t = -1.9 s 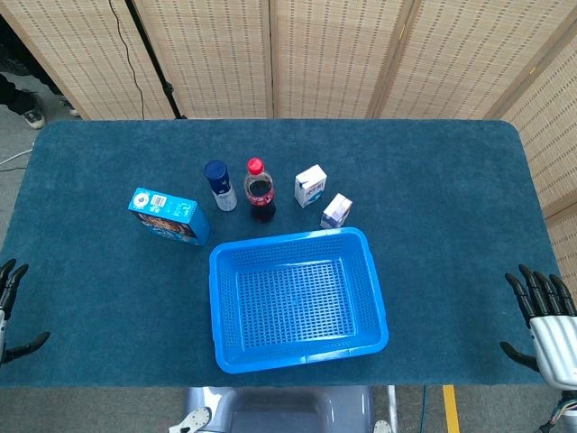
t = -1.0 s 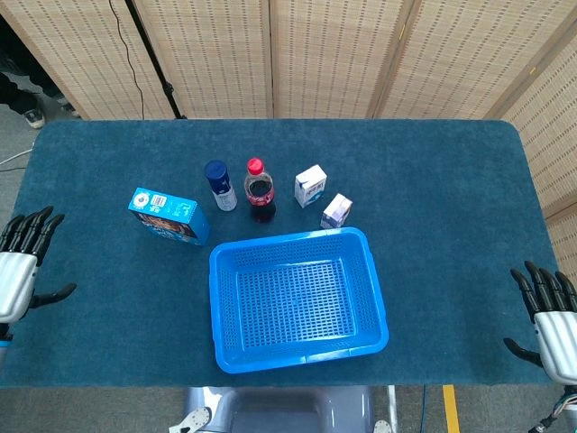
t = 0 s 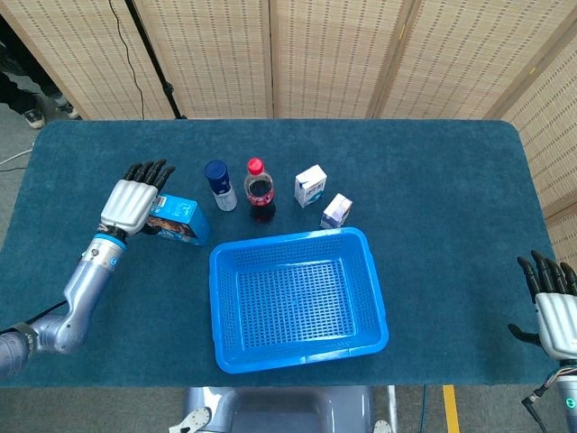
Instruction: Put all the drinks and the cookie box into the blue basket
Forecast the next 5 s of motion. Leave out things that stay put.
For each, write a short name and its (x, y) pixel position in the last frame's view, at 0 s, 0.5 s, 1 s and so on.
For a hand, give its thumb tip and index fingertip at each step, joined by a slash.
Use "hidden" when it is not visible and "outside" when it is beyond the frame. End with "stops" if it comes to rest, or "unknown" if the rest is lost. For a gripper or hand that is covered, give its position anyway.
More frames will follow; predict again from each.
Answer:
blue cookie box: (170, 216) (175, 218) (185, 227) (216, 249) (269, 283) (298, 294) (299, 300) (294, 313) (291, 303) stops
left robot hand: (160, 229)/(174, 168) (169, 230)/(173, 196) (173, 242)/(180, 209) (203, 264)/(210, 229) (256, 296)/(263, 257) (287, 308)/(291, 266) (288, 312)/(293, 269) (279, 321)/(290, 280) (273, 291)/(290, 229) (228, 249)/(230, 171) (157, 199)/(132, 125)
right robot hand: (508, 326)/(518, 258) (504, 326)/(512, 259) (498, 327)/(505, 260) (497, 327)/(503, 261) (499, 328)/(505, 261) (499, 327)/(506, 261) (499, 327)/(505, 262) (500, 328)/(506, 262) (499, 328)/(504, 262) (496, 329)/(500, 262) (490, 329)/(492, 263)

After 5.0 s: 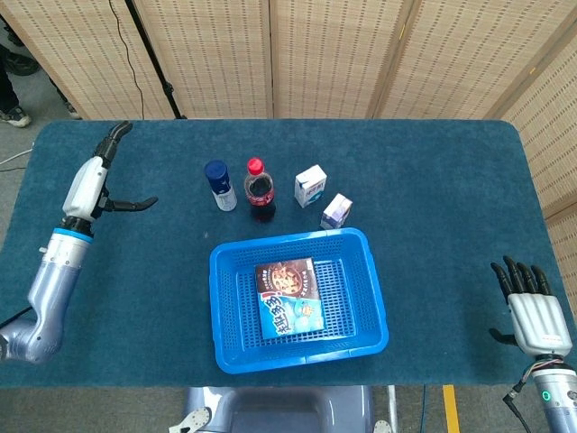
white bottle with dark blue cap: (221, 185) (221, 185) (221, 185) (219, 186) (209, 193) (195, 213) (224, 258) (258, 286) (281, 298) (307, 294) (312, 293)
left robot hand: (157, 199)/(132, 125) (180, 202)/(162, 143) (219, 208)/(209, 154) (231, 200)/(221, 159) (228, 200)/(224, 187) (218, 223)/(215, 212) (216, 268)/(240, 257) (252, 294)/(284, 288) (270, 307)/(310, 293) (262, 299)/(310, 267) (233, 238)/(239, 165)

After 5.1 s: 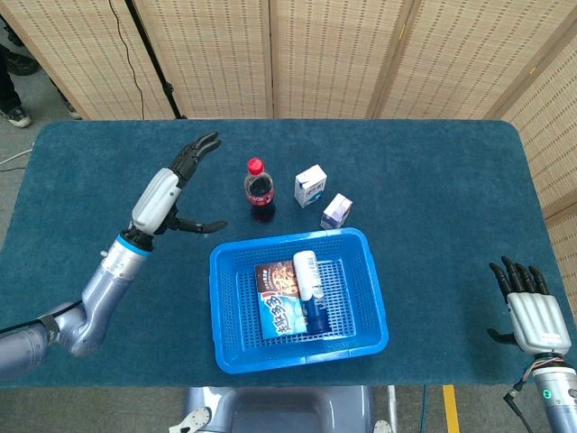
cola bottle with red cap: (260, 190) (260, 190) (260, 190) (261, 190) (262, 188) (260, 232) (252, 291) (253, 299) (250, 302) (253, 309) (254, 309)
left robot hand: (226, 224)/(221, 142) (229, 207)/(216, 141) (253, 210)/(242, 149) (266, 206)/(259, 167) (273, 204)/(271, 175) (264, 251)/(277, 224) (249, 306)/(274, 292) (247, 313)/(275, 301) (243, 314)/(276, 295) (233, 302)/(271, 253) (184, 264)/(198, 195)
right robot hand: (488, 329)/(490, 263) (487, 330)/(489, 264) (490, 328)/(493, 263) (490, 327)/(494, 262) (488, 329)/(491, 263) (486, 330)/(488, 264) (485, 331)/(486, 264) (486, 330)/(488, 263) (486, 330)/(488, 264) (485, 327)/(487, 261) (480, 303)/(481, 237)

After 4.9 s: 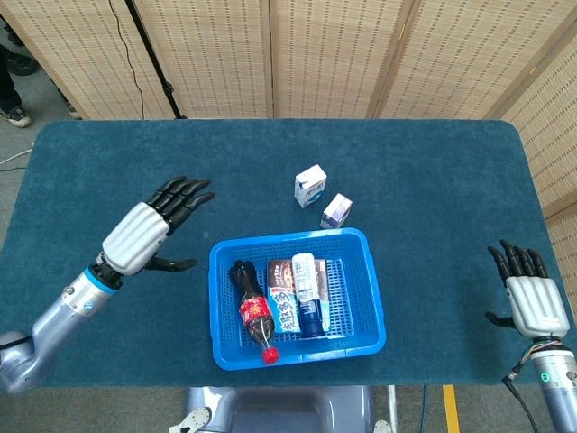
purple and white drink carton: (336, 212) (336, 212) (336, 212) (336, 212) (338, 213) (342, 203) (350, 219) (356, 262) (350, 282) (345, 278) (341, 270)
left robot hand: (197, 262)/(215, 195) (132, 268)/(130, 197) (97, 276)/(84, 204) (99, 274)/(87, 203) (101, 273)/(89, 202) (103, 274)/(92, 203) (104, 279)/(96, 207) (104, 282)/(95, 209) (105, 285)/(98, 212) stops
right robot hand: (486, 313)/(489, 247) (454, 261)/(448, 198) (405, 230)/(385, 177) (371, 228)/(349, 184) (351, 225)/(335, 193) (349, 211)/(339, 189) (362, 228)/(348, 205) (367, 269)/(345, 248) (360, 290)/(334, 270) (356, 276)/(319, 243) (351, 228)/(315, 180)

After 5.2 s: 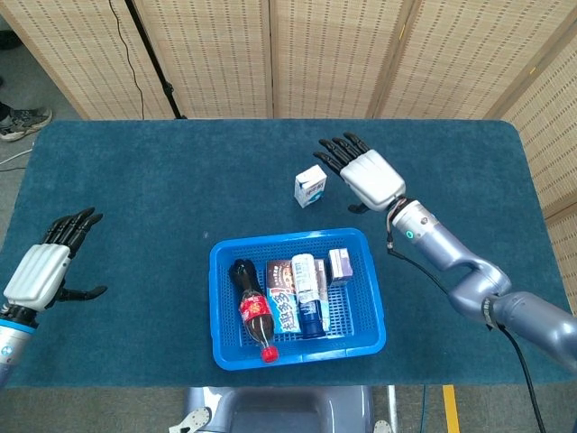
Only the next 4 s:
white and blue milk carton: (310, 186) (310, 186) (310, 186) (305, 184) (302, 185) (322, 231) (348, 296) (357, 321) (348, 317)
left robot hand: (106, 288)/(102, 215) (108, 284)/(103, 213) (109, 284)/(105, 212) (110, 283)/(105, 213) (113, 287)/(110, 215) (114, 290)/(113, 218) (114, 291)/(114, 219) stops
right robot hand: (349, 208)/(314, 154) (335, 209)/(307, 155) (324, 199)/(302, 152) (308, 188)/(299, 167) (306, 188)/(296, 168) (331, 237)/(314, 218) (361, 302)/(338, 287) (372, 327)/(345, 311) (378, 320)/(337, 288)

